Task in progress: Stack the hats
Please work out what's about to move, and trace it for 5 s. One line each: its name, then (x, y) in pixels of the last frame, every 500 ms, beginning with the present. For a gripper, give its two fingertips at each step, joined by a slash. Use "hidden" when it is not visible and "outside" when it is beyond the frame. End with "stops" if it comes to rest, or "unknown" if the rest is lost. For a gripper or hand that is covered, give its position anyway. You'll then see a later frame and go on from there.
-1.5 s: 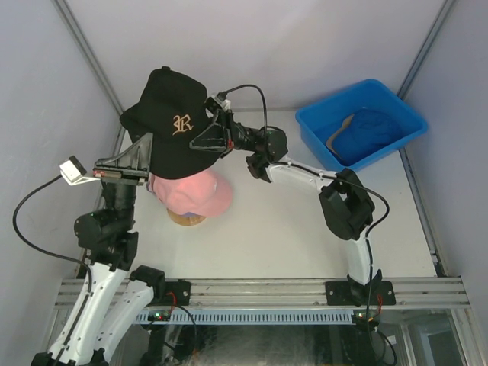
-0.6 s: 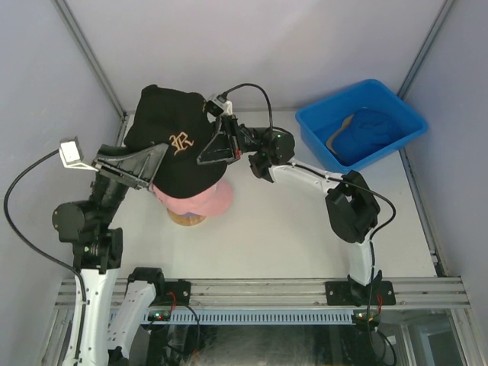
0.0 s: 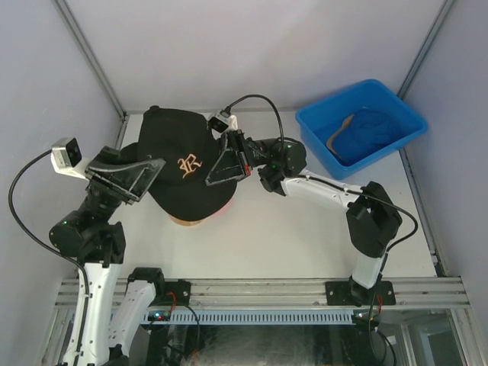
black cap with gold letter: (183, 165) (175, 156) (167, 147) (159, 138) (161, 141) (180, 120) (171, 128) (164, 160) (164, 167) (173, 168) (189, 168)
robot's left gripper: (167, 147)/(164, 154) (138, 141)/(137, 143) (148, 130)/(151, 129) (158, 126)/(165, 127) (156, 144)/(163, 145) (109, 172)/(112, 167) (120, 174)/(119, 163) (121, 166)/(109, 156) (125, 160)/(108, 159) (118, 165)/(118, 165) (137, 160)/(137, 160)
robot's right gripper: (203, 183)/(202, 184) (212, 152)/(206, 163) (201, 159)/(197, 171) (197, 156)/(195, 162) (201, 153)/(201, 154) (219, 131)/(218, 131) (215, 140)/(215, 141) (218, 167)/(217, 167) (217, 174)/(216, 174) (225, 167)/(225, 168) (236, 159)/(236, 160)

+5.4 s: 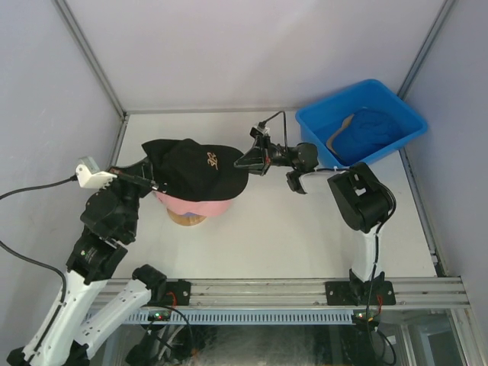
black cap with gold letter: (195, 170) (197, 174) (197, 176) (197, 177) (196, 179) (196, 180) (196, 181) (195, 183) (198, 177) (203, 167) (208, 158)
pink cap: (191, 187) (191, 187) (191, 187) (191, 187) (191, 187) (191, 187) (191, 188) (190, 189) (193, 182) (197, 173) (201, 164)
lavender cap: (188, 191) (188, 191) (188, 191) (188, 191) (188, 191) (188, 191) (188, 191) (188, 192) (190, 185) (194, 176) (198, 167)
wooden hat stand: (187, 204) (187, 204) (187, 204) (187, 204) (187, 204) (187, 204) (186, 203) (185, 204) (188, 198) (192, 190) (196, 182)
robot's left gripper: (147, 158)/(147, 158) (151, 163)/(151, 163) (152, 171)/(152, 171) (155, 174)/(155, 174) (156, 175)/(156, 175) (158, 174)/(158, 174) (158, 173)/(158, 173) (155, 176)/(155, 176) (151, 179)/(151, 179) (137, 184)/(137, 184) (123, 205)/(123, 204)
robot's right gripper: (235, 164)/(235, 164) (234, 167)/(234, 168) (233, 170)/(233, 171) (232, 172)/(232, 173) (231, 176)/(230, 177) (230, 180)/(230, 180) (230, 181)/(230, 181) (229, 183)/(229, 183) (227, 183)/(227, 183) (222, 173)/(222, 173) (240, 158)/(240, 158)

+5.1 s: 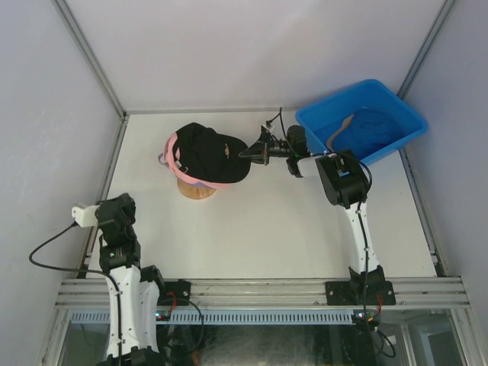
black cap with gold letter: (210, 155) (209, 155) (207, 156) (207, 156) (206, 156) (205, 155) (205, 154) (204, 154) (203, 154) (200, 152) (197, 151)
robot's left gripper: (124, 199)/(125, 195) (147, 169)/(151, 160) (155, 154)/(162, 148) (158, 156)/(164, 152) (163, 154)/(169, 151) (165, 150)/(171, 148) (166, 147)/(170, 146) (170, 143)/(170, 143) (164, 143)/(164, 143) (155, 143)/(155, 143) (145, 146)/(145, 146)
robot's right gripper: (239, 158)/(239, 158) (238, 157)/(238, 158) (237, 158)/(237, 159) (236, 158)/(236, 158) (236, 157)/(236, 158) (234, 158)/(234, 158) (234, 156)/(234, 157) (233, 156)/(233, 156) (234, 155)/(234, 155) (233, 148)/(233, 148) (232, 141)/(232, 141)

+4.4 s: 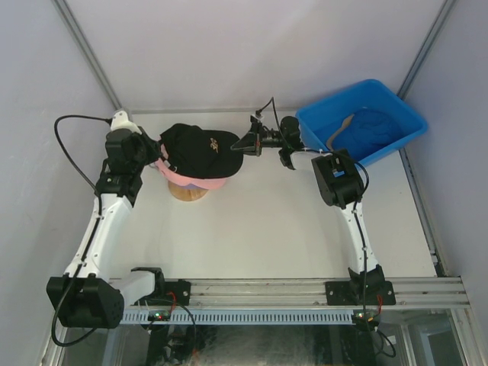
robot's left gripper: (156, 143)/(156, 143) (146, 145)/(146, 145) (142, 153)/(142, 153) (147, 153)/(147, 153) (149, 151)/(149, 151) (152, 152)/(152, 152) (152, 152)/(152, 152) (152, 152)/(152, 152) (153, 153)/(153, 153) (151, 153)/(151, 153) (147, 153)/(147, 153)
robot's right gripper: (233, 149)/(233, 149) (232, 141)/(232, 141) (228, 143)/(228, 143) (230, 147)/(230, 147) (230, 150)/(230, 151) (230, 153)/(230, 154) (230, 155)/(230, 155) (229, 161)/(229, 163) (230, 163)/(230, 165) (231, 151)/(232, 153) (230, 142)/(230, 143)

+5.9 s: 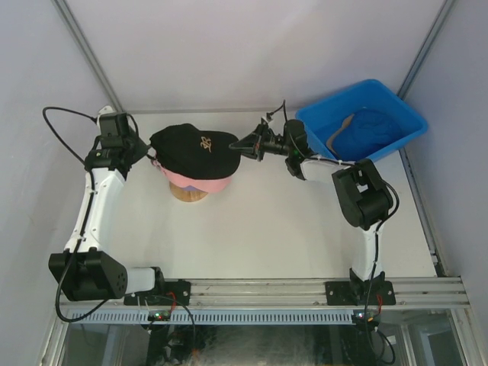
robot's left gripper: (141, 149)/(141, 149) (143, 149)/(143, 149) (148, 149)/(148, 149) (151, 152)/(151, 152) (151, 152)/(151, 152) (146, 147)/(146, 147) (140, 137)/(140, 137) (137, 135)/(137, 135) (142, 136)/(142, 136) (146, 144)/(146, 144) (146, 148)/(146, 148)
robot's right gripper: (232, 146)/(232, 147) (230, 155)/(230, 156) (230, 158)/(230, 159) (227, 162)/(227, 163) (226, 164)/(226, 165) (229, 151)/(229, 152) (227, 143)/(227, 144) (227, 154)/(227, 155) (228, 159)/(228, 159) (228, 162)/(228, 163) (226, 163)/(226, 164)

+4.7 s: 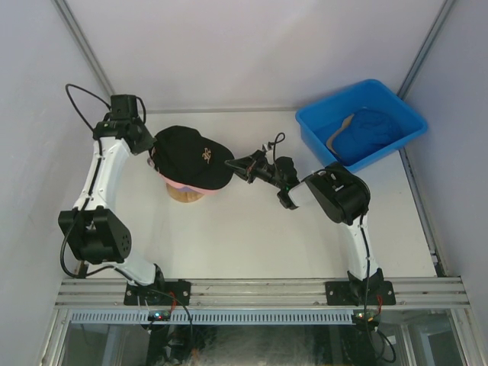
black cap with gold letter: (191, 158) (188, 159) (188, 161) (185, 163) (186, 160) (185, 158) (184, 157) (184, 156) (183, 158) (181, 160) (180, 162)
robot's left gripper: (147, 147)/(147, 147) (147, 150)/(147, 150) (147, 150)/(147, 150) (147, 150)/(147, 150) (146, 152)/(146, 152) (144, 156)/(144, 156) (145, 161)/(145, 161) stops
robot's right gripper: (227, 163)/(228, 164) (225, 164)/(225, 165) (223, 170)/(223, 170) (221, 183)/(229, 199) (232, 191)/(244, 206) (228, 154)/(240, 167) (208, 129)/(222, 139) (196, 134)/(211, 143) (194, 151)/(210, 159) (194, 159)/(209, 167) (199, 165)/(214, 173)

